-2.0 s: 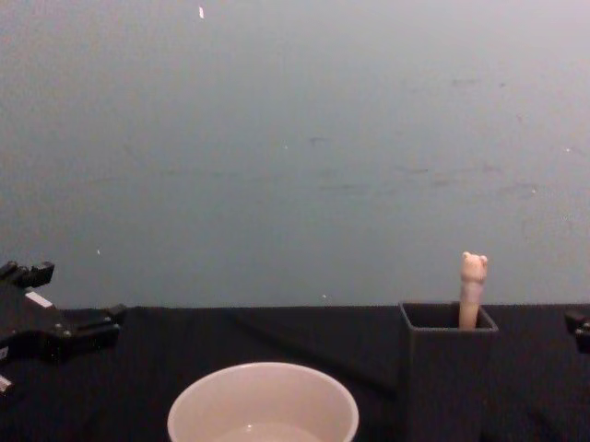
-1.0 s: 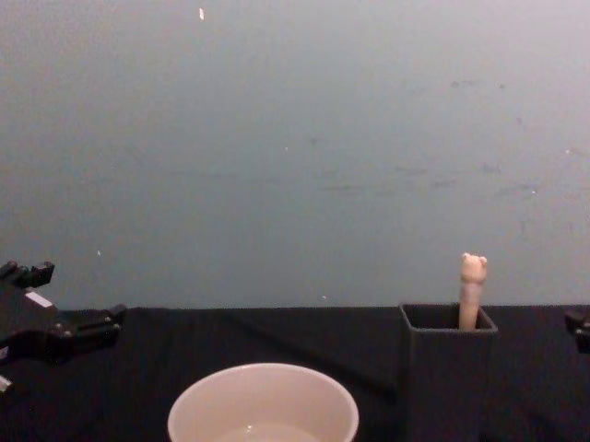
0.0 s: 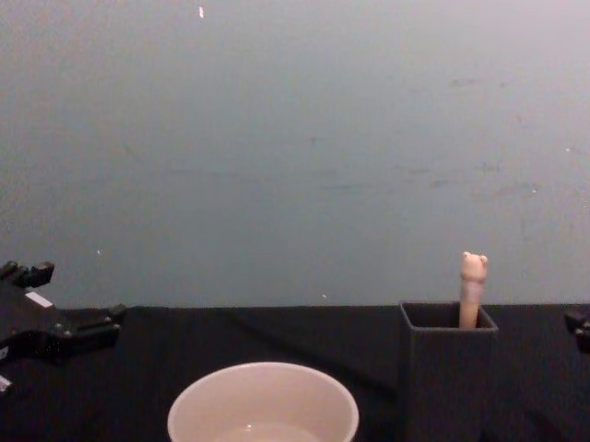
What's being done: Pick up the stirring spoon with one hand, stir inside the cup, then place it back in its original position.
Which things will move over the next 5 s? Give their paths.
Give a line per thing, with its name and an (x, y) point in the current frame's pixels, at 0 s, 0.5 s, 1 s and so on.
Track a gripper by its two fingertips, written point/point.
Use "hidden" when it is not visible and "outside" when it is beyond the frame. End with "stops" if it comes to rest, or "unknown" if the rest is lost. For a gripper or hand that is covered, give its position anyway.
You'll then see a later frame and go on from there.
spoon with beige bear handle: (464, 361) (464, 361) (464, 361) (464, 361) (464, 361) (464, 361) (464, 361) (464, 360) (461, 345) (461, 268) (429, 201)
robot's right gripper: (569, 321)/outside (561, 309)/outside (523, 288)/(588, 259) (475, 293)/(536, 269) (434, 290)/(494, 272) (428, 284)/(487, 268) (433, 282)/(482, 268) (449, 278)/(470, 272) (455, 270)/(468, 266) (458, 188)/(471, 186) (448, 96)/(462, 95)

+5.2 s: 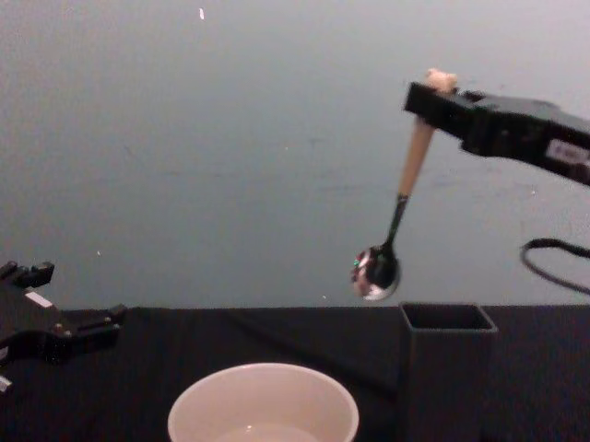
spoon with beige bear handle: (407, 186) (311, 264) (277, 322) (266, 345) (287, 348) (298, 359) (252, 371) (266, 368) (296, 362) (304, 356) (296, 351)
robot's right gripper: (409, 102)/(423, 101) (303, 187)/(317, 182) (271, 242)/(286, 235) (254, 273)/(268, 264) (272, 274)/(286, 264) (299, 273)/(314, 263) (235, 298)/(251, 286) (253, 275)/(269, 266) (295, 276)/(309, 267) (268, 293)/(284, 282) (241, 279)/(256, 269)

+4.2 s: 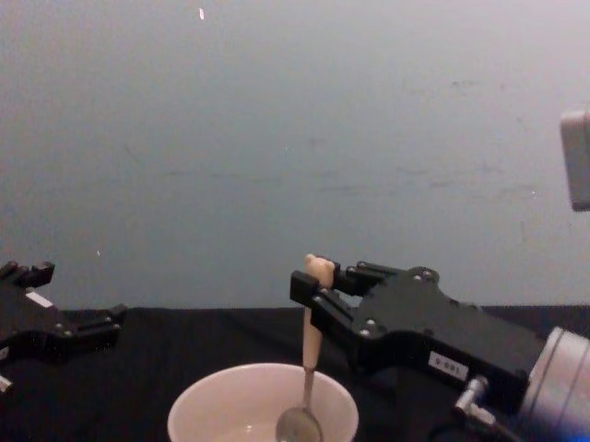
spoon with beige bear handle: (308, 359) (301, 354) (293, 349) (284, 348) (269, 363) (253, 378) (274, 347) (305, 358) (275, 378) (261, 354) (281, 340)
robot's right gripper: (300, 281)/(314, 271) (245, 294)/(260, 283) (255, 272)/(270, 263) (284, 271)/(299, 262) (300, 289)/(315, 279) (242, 299)/(258, 287) (262, 273)/(277, 264) (296, 280)/(311, 271) (269, 305)/(285, 295) (239, 277)/(255, 268) (271, 265)/(287, 256)

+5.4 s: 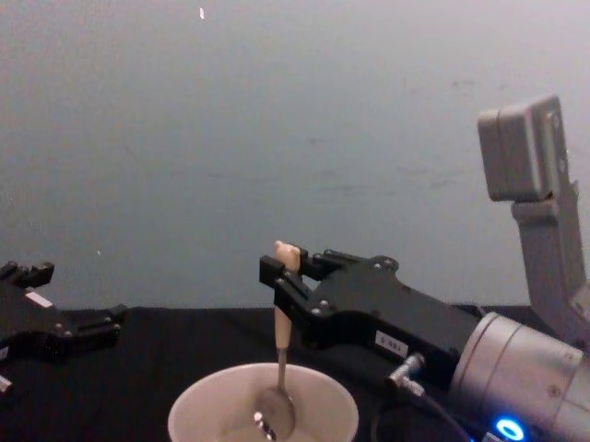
spoon with beige bear handle: (281, 342) (325, 231) (387, 158) (455, 177) (456, 236) (457, 287) (455, 323) (452, 349) (455, 358) (461, 362) (464, 361)
robot's right gripper: (270, 266)/(285, 258) (306, 146)/(321, 139) (393, 59)/(408, 54) (457, 88)/(472, 83) (450, 156)/(464, 151) (452, 206)/(467, 203) (452, 245)/(467, 241) (445, 268)/(461, 264) (444, 272)/(460, 268) (431, 272)/(468, 262) (417, 276)/(483, 259)

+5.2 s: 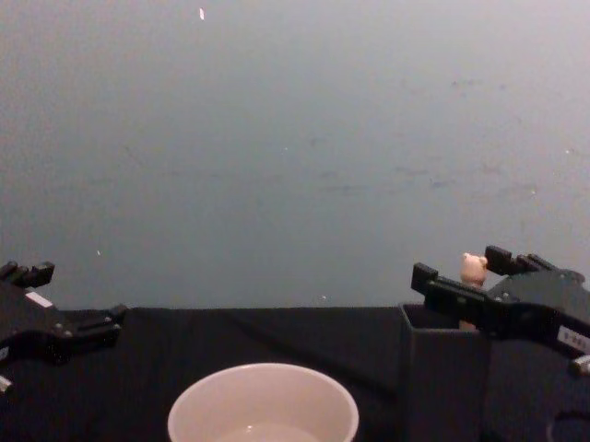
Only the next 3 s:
robot's right gripper: (416, 276)/(484, 259) (488, 149)/(561, 141) (510, 293)/(583, 272) (503, 328)/(574, 305) (504, 325)/(575, 302) stops

